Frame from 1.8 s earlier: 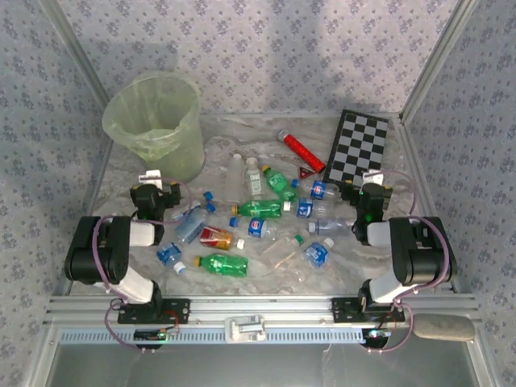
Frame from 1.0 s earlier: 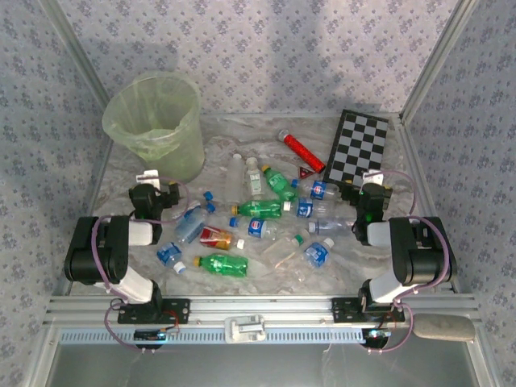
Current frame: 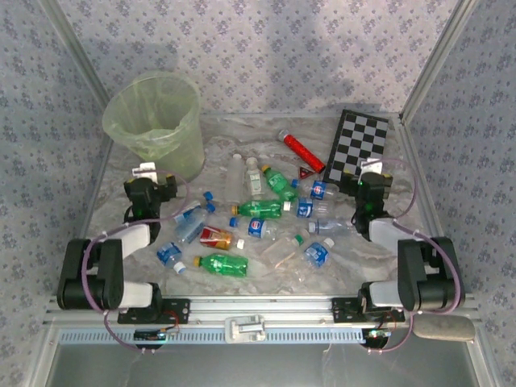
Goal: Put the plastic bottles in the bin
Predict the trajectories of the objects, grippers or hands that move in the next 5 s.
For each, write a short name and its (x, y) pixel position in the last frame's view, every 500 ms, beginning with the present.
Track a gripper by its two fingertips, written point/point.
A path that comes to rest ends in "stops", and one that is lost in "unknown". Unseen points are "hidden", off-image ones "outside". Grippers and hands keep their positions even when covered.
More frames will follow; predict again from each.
tall clear bottle with white cap: (235, 179) (235, 179) (235, 179) (235, 179) (235, 179) (233, 162) (228, 119) (158, 89) (151, 91) (158, 109) hidden
robot's left gripper: (138, 180)/(167, 176) (134, 184)/(162, 172) (184, 179)/(210, 172) (215, 177)/(241, 175) (222, 187)/(242, 187) (226, 185)/(240, 185) (216, 132)/(232, 133) (146, 96)/(164, 94) (140, 106)/(156, 103) (150, 117)/(166, 115) (153, 128)/(173, 124)
robot's right gripper: (350, 172)/(380, 176) (331, 166)/(358, 172) (278, 166)/(305, 167) (290, 170)/(318, 173) (304, 176)/(332, 182) (305, 174)/(333, 179) (303, 169)/(329, 176) (309, 170)/(336, 177) (316, 170)/(342, 179) (321, 173)/(347, 182) (323, 174)/(349, 183)

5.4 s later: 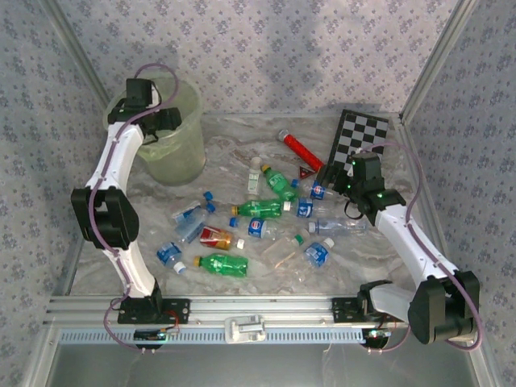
blue-label bottle with white cap: (167, 252) (167, 252) (167, 252) (167, 252) (166, 251) (166, 251) (161, 206) (154, 151) (147, 96) (161, 92) (163, 103)
water bottle with blue cap: (193, 224) (193, 224) (193, 224) (196, 223) (200, 221) (204, 219) stops
robot's left gripper: (150, 125)/(174, 120) (138, 103)/(168, 98) (155, 185)/(184, 175) (144, 240)/(170, 221) (153, 255)/(171, 236) (157, 253)/(167, 241) (140, 230)/(151, 218) (99, 168)/(115, 156) (122, 84)/(140, 77) (151, 86)/(167, 82) (154, 100)/(169, 97)

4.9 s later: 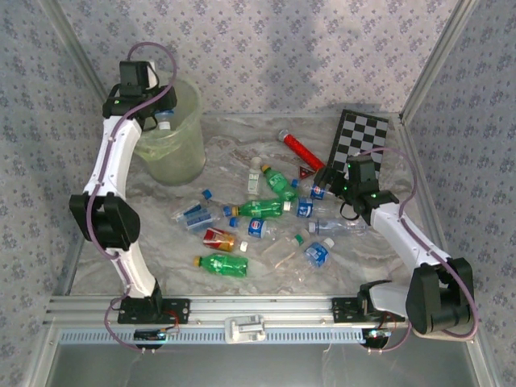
small bottle with white label: (254, 179) (254, 179) (254, 179) (254, 179) (254, 179) (254, 179) (254, 179) (252, 165) (234, 114) (173, 93) (153, 92)
robot's left gripper: (153, 98)/(169, 95) (149, 102)/(173, 98) (164, 89)/(193, 88) (215, 130)/(240, 133) (239, 173)/(261, 174) (241, 185)/(261, 185) (244, 186)/(257, 187) (241, 173)/(255, 174) (219, 124)/(235, 126) (151, 101)/(170, 99) (145, 107)/(162, 104)

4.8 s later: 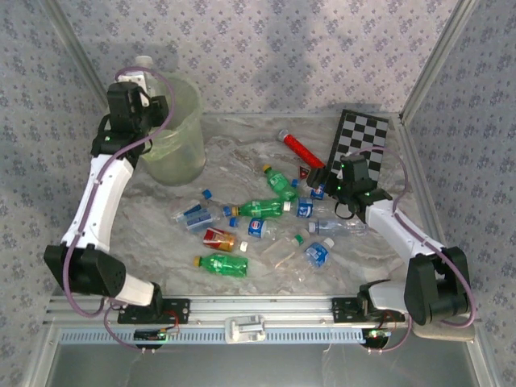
small bottle with white label: (150, 89) (156, 98) (161, 104) hidden hidden hidden hidden hidden hidden hidden hidden
bluish clear bottle with white cap: (339, 227) (339, 227) (339, 227) (339, 227) (339, 227) (339, 227) (339, 227) (339, 228) (339, 222) (339, 205) (324, 189)
robot's left gripper: (141, 103)/(159, 101) (147, 110)/(163, 108) (153, 118)/(169, 116) (148, 117)/(174, 113) (176, 106)/(209, 106) (240, 153)/(266, 160) (253, 178)/(277, 182) (249, 178)/(274, 182) (246, 177)/(272, 180) (230, 172)/(256, 172) (230, 165)/(254, 164)
robot's right gripper: (313, 177)/(336, 187) (316, 177)/(340, 188) (317, 177)/(341, 187) (319, 179)/(344, 190) (337, 183)/(360, 200) (350, 201)/(367, 225) (347, 213)/(359, 239) (349, 218)/(357, 238) (352, 223)/(356, 236) (353, 200)/(359, 212) (336, 163)/(343, 171)

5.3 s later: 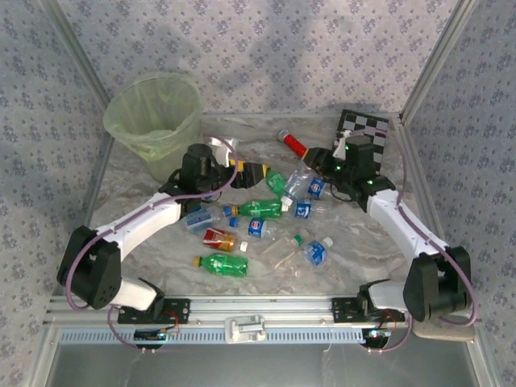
bluish clear bottle with white cap: (300, 180) (283, 170) (270, 163) (258, 159) (247, 154) (212, 133) (177, 112) (156, 100) hidden hidden (153, 128)
robot's left gripper: (246, 165)/(264, 168) (268, 170)/(283, 178) (273, 173)/(284, 178) (272, 173)/(279, 176) (244, 163)/(253, 165) (192, 101)/(205, 103) (144, 95)/(158, 94) (149, 112)/(162, 111) (142, 114)/(170, 112) (178, 103)/(209, 106) (240, 152)/(264, 160)
robot's right gripper: (306, 156)/(313, 161) (280, 144)/(287, 147) (275, 146)/(282, 148) (271, 143)/(287, 149) (292, 142)/(310, 152) (293, 150)/(312, 160) (294, 153)/(314, 163) (296, 153)/(316, 163) (299, 154)/(319, 164) (308, 167)/(331, 179) (323, 196)/(346, 213)

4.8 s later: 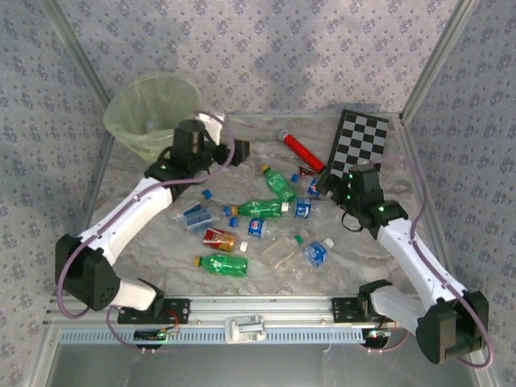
blue-label bottle with white cap: (310, 258) (312, 259) (307, 264) (302, 265) (299, 263) (297, 264) (299, 267) (301, 255) (300, 204) (285, 187) (273, 173)
robot's left gripper: (220, 135)/(246, 141) (248, 171)/(271, 176) (246, 170)/(270, 174) (245, 169)/(270, 174) (242, 173)/(266, 178) (239, 172)/(264, 176) (239, 172)/(264, 176) (237, 172)/(262, 176) (235, 163)/(258, 165) (253, 170)/(270, 176) (272, 176)/(285, 183)
robot's right gripper: (322, 183)/(345, 199) (309, 223)/(332, 239) (309, 236)/(332, 253) (313, 235)/(338, 252) (300, 247)/(323, 264) (296, 246)/(312, 259) (298, 249)/(313, 261) (301, 243)/(314, 252) (298, 178)/(312, 183) (279, 152)/(292, 156) (268, 153)/(279, 156)

